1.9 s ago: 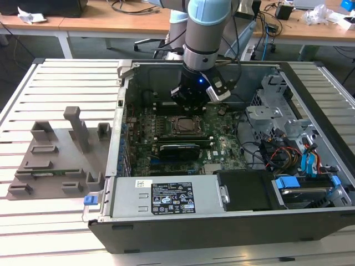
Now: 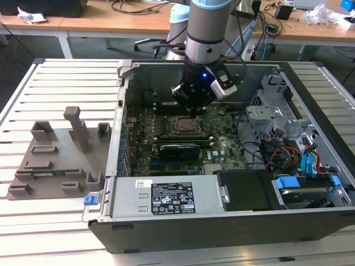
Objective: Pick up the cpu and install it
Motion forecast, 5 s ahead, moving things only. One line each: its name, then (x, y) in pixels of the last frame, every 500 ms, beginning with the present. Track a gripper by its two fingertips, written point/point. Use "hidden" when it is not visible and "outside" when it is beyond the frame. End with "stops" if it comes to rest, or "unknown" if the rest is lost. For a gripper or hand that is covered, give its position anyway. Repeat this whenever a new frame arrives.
gripper: (192, 117)/(192, 117) (193, 114)/(192, 114) (193, 109)/(193, 109) (194, 103)/(194, 103) (195, 99)/(195, 99) (195, 96)/(195, 96) (195, 96)/(195, 96) (195, 96)/(195, 96) (196, 97)/(195, 97) (196, 99)/(196, 99) (196, 100)/(196, 100)

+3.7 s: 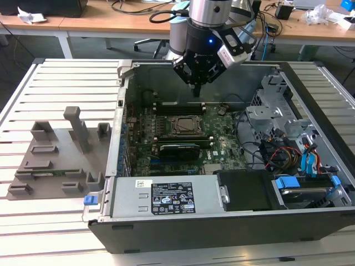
gripper: (195, 96)/(195, 96) (196, 98)/(195, 98) (196, 100)/(196, 100) (196, 101)/(196, 101) (196, 103)/(196, 103) (196, 101)/(196, 101) (197, 107)/(197, 107) (197, 109)/(197, 109) (197, 111)/(196, 111) (196, 113)/(196, 113) (196, 114)/(196, 114)

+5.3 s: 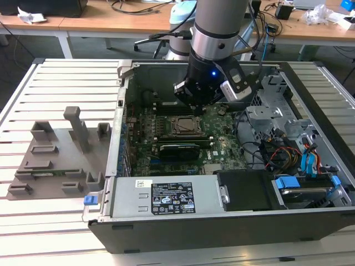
gripper: (196, 115)/(196, 115) (196, 117)/(196, 117) (196, 119)/(195, 119) (195, 121)/(195, 121) (195, 124)/(195, 124) (192, 129)/(191, 129) (189, 131)/(189, 131) (185, 134)/(184, 134) (178, 135)/(178, 135) (172, 135)/(172, 135) (170, 136)/(169, 136)

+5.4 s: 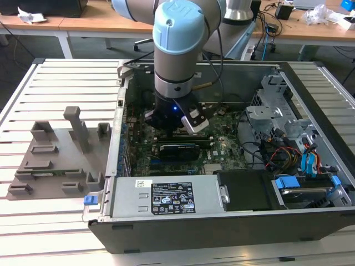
gripper: (169, 135)/(169, 135) (169, 134)/(169, 134) (169, 133)/(169, 133) (169, 133)/(169, 133) (169, 129)/(169, 129) (170, 122)/(169, 122) (178, 122)/(178, 122) (182, 125)/(182, 125) (182, 128)/(182, 128) (180, 132)/(180, 132) (177, 134)/(177, 134)

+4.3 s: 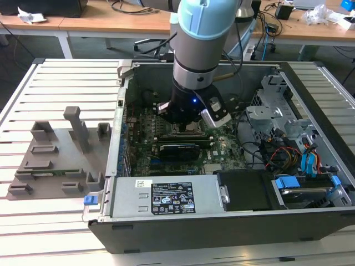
gripper: (181, 130)/(181, 130) (178, 134)/(178, 134) (175, 135)/(175, 135) (172, 136)/(172, 136) (171, 135)/(170, 135) (170, 134)/(170, 134) (171, 133)/(170, 133) (175, 130)/(175, 130) (183, 128)/(182, 128) (185, 128)/(185, 128) (187, 126)/(186, 126)

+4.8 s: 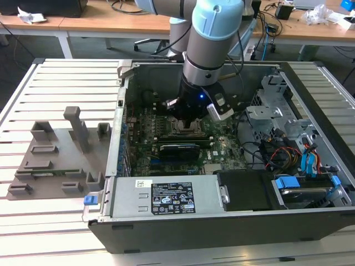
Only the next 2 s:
gripper: (186, 127)/(186, 127) (187, 125)/(187, 125) (188, 123)/(188, 123) (189, 117)/(189, 117) (190, 114)/(190, 114)

